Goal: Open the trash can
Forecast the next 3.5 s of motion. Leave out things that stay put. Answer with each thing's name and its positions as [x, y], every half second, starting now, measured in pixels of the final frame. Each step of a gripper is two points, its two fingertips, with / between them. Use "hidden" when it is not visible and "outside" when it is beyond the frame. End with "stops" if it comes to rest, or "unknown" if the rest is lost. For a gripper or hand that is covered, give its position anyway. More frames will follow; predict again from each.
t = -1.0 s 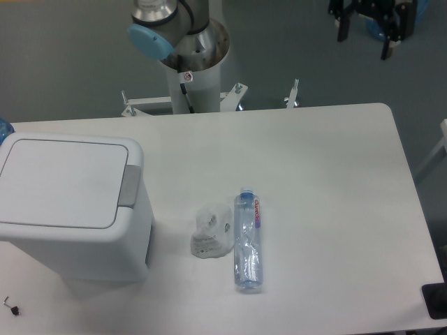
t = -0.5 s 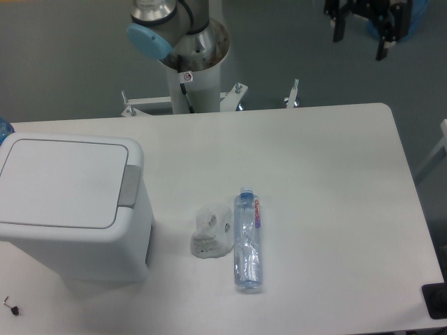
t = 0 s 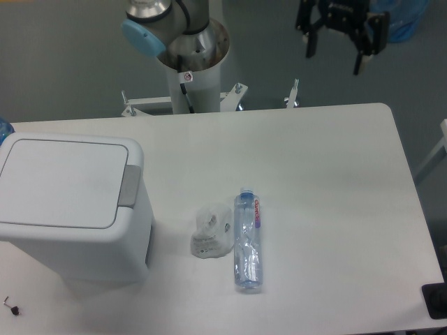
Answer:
white trash can lid: [61, 183] [61, 183] [61, 183] [61, 183] [61, 183] [61, 183] [47, 175] [20, 161]
gripper: [356, 71]/[312, 56] [321, 107]/[272, 96] [243, 162]/[192, 154] [211, 184]/[156, 182] [195, 196]/[141, 193] [191, 197]/[138, 193] stops

